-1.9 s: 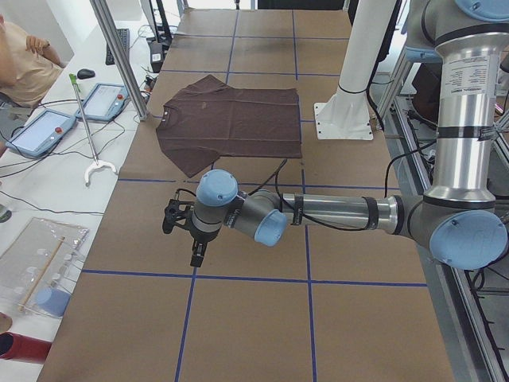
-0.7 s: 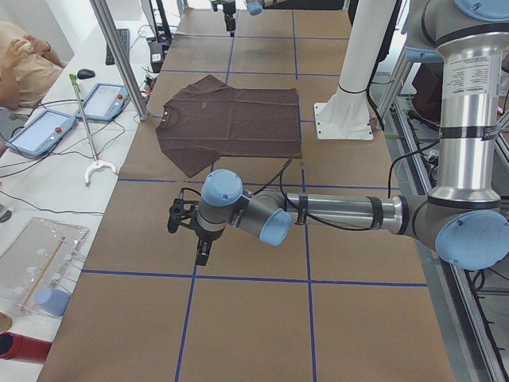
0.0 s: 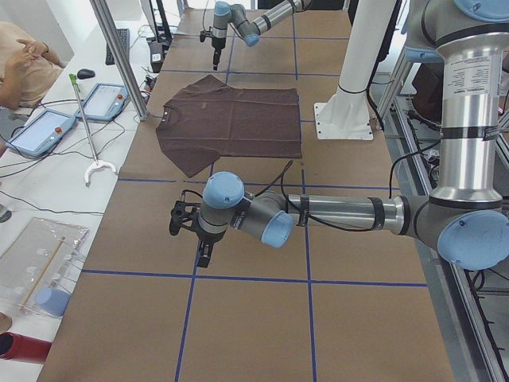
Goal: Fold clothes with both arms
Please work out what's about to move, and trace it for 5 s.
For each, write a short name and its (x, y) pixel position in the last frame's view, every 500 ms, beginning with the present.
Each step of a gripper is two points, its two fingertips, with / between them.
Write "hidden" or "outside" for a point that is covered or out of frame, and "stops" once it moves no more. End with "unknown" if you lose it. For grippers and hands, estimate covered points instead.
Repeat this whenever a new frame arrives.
robot's left gripper: (202, 262)/(207, 234) (204, 264)/(209, 236) (204, 264)/(210, 236) (204, 264)/(210, 236) (204, 264)/(209, 236) (204, 263)/(209, 236) (204, 262)/(209, 235) (203, 261)/(209, 233) (203, 259)/(209, 232) (206, 234)/(214, 208) (198, 192)/(203, 169)
robot's right gripper: (216, 70)/(218, 63) (213, 77)/(215, 70) (211, 77)/(213, 71) (209, 77)/(211, 72) (209, 77)/(211, 73) (209, 76)/(210, 75) (205, 77)/(205, 77) (198, 91)/(198, 91) (197, 99)/(199, 97) (200, 98)/(205, 92) (208, 80)/(213, 76)

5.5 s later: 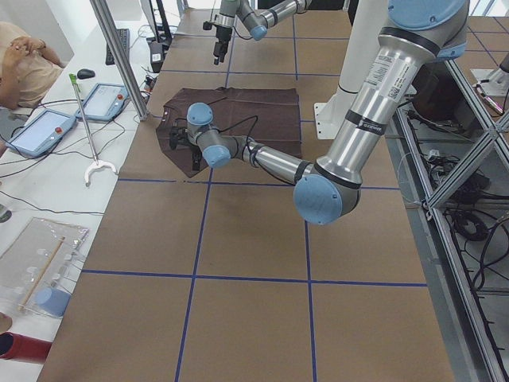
robot's left gripper: (196, 169)/(198, 150) (189, 172)/(190, 156) (190, 177)/(191, 164) (192, 181)/(193, 170) (193, 180)/(193, 171) (193, 175)/(193, 174) (191, 163)/(191, 162) (195, 143)/(195, 142) (198, 136)/(198, 134) (213, 129)/(212, 119) (245, 121)/(244, 105)
robot's right gripper: (216, 65)/(221, 63) (219, 63)/(224, 60) (220, 62)/(225, 60) (220, 62)/(225, 60) (220, 62)/(225, 59) (220, 62)/(225, 60) (220, 62)/(225, 60) (221, 62)/(226, 60) (221, 63)/(226, 60) (225, 67)/(231, 65) (258, 73)/(266, 71)

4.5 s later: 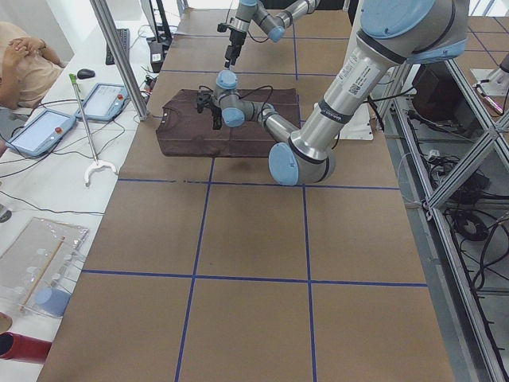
robot's left gripper: (215, 128)/(214, 117) (247, 121)/(246, 104) (254, 120)/(253, 102) (254, 120)/(253, 102) (253, 121)/(251, 102) (252, 122)/(250, 103) (252, 122)/(250, 104) (252, 121)/(250, 103) (268, 131)/(264, 114) (289, 145)/(284, 128) (304, 153)/(297, 139)
robot's right gripper: (227, 67)/(233, 65) (260, 74)/(268, 72) (285, 84)/(291, 80) (291, 88)/(299, 83) (292, 90)/(299, 85) (292, 92)/(298, 87) (291, 91)/(297, 87) (294, 89)/(294, 88) stops

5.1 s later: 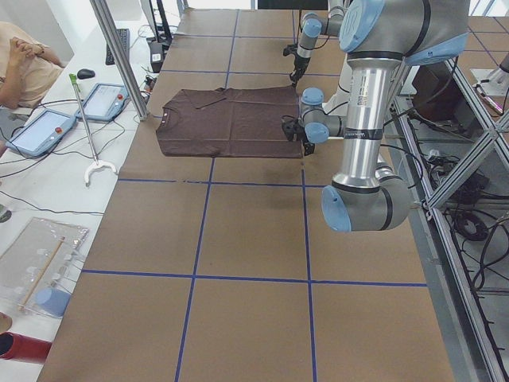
brown T-shirt: (230, 123) (230, 123) (230, 123) (230, 123) (230, 123) (234, 121) (238, 118) (238, 118) (227, 119) (216, 119) (210, 119)
robot's left gripper: (306, 154)/(298, 140) (304, 157)/(298, 145) (302, 159)/(296, 147) (302, 160)/(297, 150) (300, 156)/(298, 153) (300, 149)/(300, 149) (303, 136)/(303, 136) (303, 131)/(302, 131) (267, 130)/(267, 130) (224, 138)/(224, 137) (199, 134)/(199, 134)
robot's right gripper: (294, 86)/(294, 86) (294, 86)/(294, 86) (294, 86)/(294, 86) (294, 86)/(294, 86) (294, 86)/(294, 86) (294, 84)/(294, 84) (301, 77)/(301, 77) (297, 75)/(298, 75) (269, 76)/(269, 76) (233, 75)/(234, 75) (216, 71)/(217, 71)

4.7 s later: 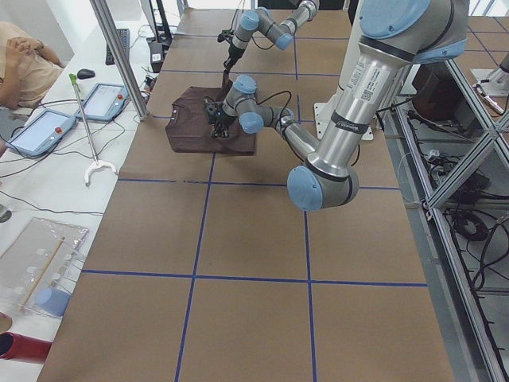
robot's left gripper: (212, 136)/(212, 136) (194, 134)/(194, 134) (183, 134)/(183, 134) (178, 137)/(178, 137) (178, 140)/(178, 140) (179, 140)/(179, 138) (183, 142)/(182, 133) (187, 146)/(187, 137) stops
robot's right gripper: (226, 72)/(226, 72) (212, 72)/(212, 71) (202, 71)/(202, 71) (198, 74)/(198, 74) (197, 79)/(198, 79) (196, 81)/(197, 80) (207, 78)/(211, 75) (236, 77)/(241, 75) (238, 82)/(244, 79) (236, 87)/(242, 84) (237, 88)/(243, 85)

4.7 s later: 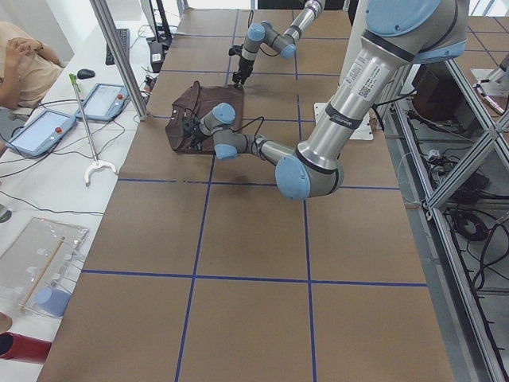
brown T-shirt: (205, 119) (213, 115) (220, 111) (231, 107) (251, 104) (271, 101) (275, 101) stops
robot's left gripper: (188, 147)/(187, 137) (188, 145)/(187, 134) (188, 142)/(187, 132) (193, 132)/(193, 121) (208, 123)/(207, 111) (234, 116)/(231, 102) (263, 126)/(259, 115) (267, 132)/(263, 123) (266, 137)/(262, 128) (264, 138)/(261, 131) (263, 137)/(261, 135)
robot's right gripper: (236, 87)/(242, 84) (237, 88)/(242, 85) (243, 86)/(243, 85) (278, 73)/(278, 73) (317, 73)/(317, 73) (307, 73)/(311, 69) (277, 68)/(285, 65) (265, 68)/(274, 66) stops

